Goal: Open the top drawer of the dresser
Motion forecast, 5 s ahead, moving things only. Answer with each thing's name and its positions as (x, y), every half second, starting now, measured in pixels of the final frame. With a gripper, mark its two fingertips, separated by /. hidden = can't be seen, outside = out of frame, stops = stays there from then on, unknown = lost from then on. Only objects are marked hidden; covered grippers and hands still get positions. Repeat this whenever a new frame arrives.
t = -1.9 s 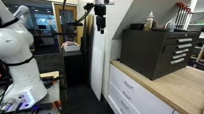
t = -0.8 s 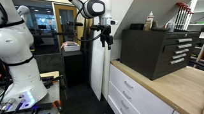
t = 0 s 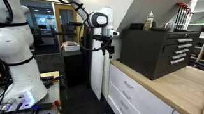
gripper: (111, 58)/(104, 55) (109, 64)/(101, 61) (109, 73)/(100, 71) (113, 72)/(103, 72) (112, 71)/(103, 71) (114, 77)/(104, 78) (115, 83)/(106, 85) (117, 82)/(109, 86) (119, 81)/(111, 85) (121, 82)/(113, 87) (121, 83)/(114, 87)

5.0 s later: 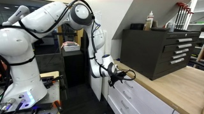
gripper: (121, 83)/(114, 87) (122, 83)/(116, 88) (124, 83)/(118, 88) (126, 82)/(120, 88) (127, 82)/(121, 87) (127, 84)/(121, 89) (128, 84)/(124, 88) (128, 85)/(127, 86) stops

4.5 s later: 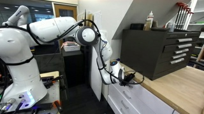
white drawer with metal handle: (136, 92) (136, 92) (136, 92) (136, 92) (135, 93) (135, 93) (134, 94) (134, 95) stops
gripper: (127, 85)/(127, 85) (127, 85)/(126, 85) (126, 85)/(126, 86) (126, 85)/(126, 86) (125, 85)/(125, 86) (124, 86)/(124, 87) (120, 88)/(119, 88) (119, 88)/(118, 89) (116, 92)/(111, 96) stops

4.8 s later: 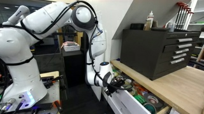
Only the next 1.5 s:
gripper: (116, 92)/(111, 96) (119, 90)/(114, 95) (128, 77)/(124, 82) (120, 88)/(112, 92)

